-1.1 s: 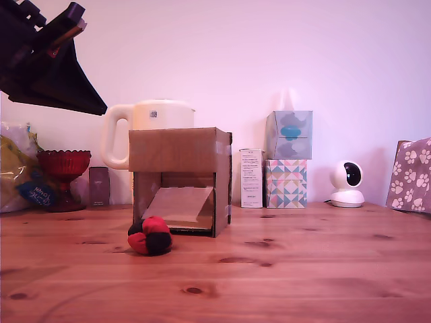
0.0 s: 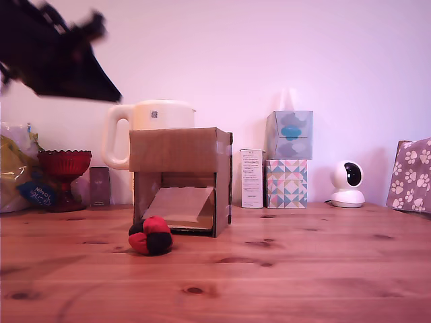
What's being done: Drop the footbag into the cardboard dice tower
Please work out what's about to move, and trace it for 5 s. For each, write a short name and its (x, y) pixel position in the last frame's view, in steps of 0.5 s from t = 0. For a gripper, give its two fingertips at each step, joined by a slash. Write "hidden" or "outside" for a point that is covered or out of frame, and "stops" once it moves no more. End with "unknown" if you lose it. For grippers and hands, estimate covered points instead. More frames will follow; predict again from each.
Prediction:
red and black footbag: (150, 236) (150, 236) (150, 236) (150, 236) (145, 223) (138, 164) (139, 63) (176, 74) (181, 113) (173, 169) (164, 225)
gripper: (119, 97)/(120, 97) (142, 183)/(142, 183) (140, 193)/(161, 191) (147, 221)/(185, 223) (146, 249)/(163, 252) (136, 159)/(145, 157) (143, 76)/(152, 73) (179, 81)/(187, 79) (185, 120)/(192, 118) (170, 117)/(199, 111) (184, 114)/(192, 111)

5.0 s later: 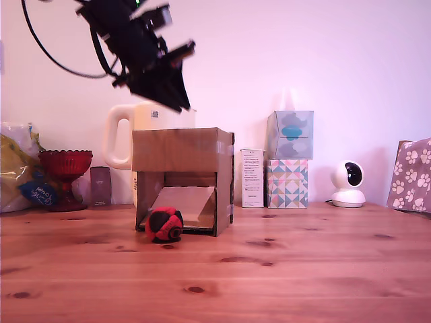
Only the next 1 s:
gripper: (184, 114)/(192, 111) (165, 59)/(165, 59) (119, 139)/(120, 138)

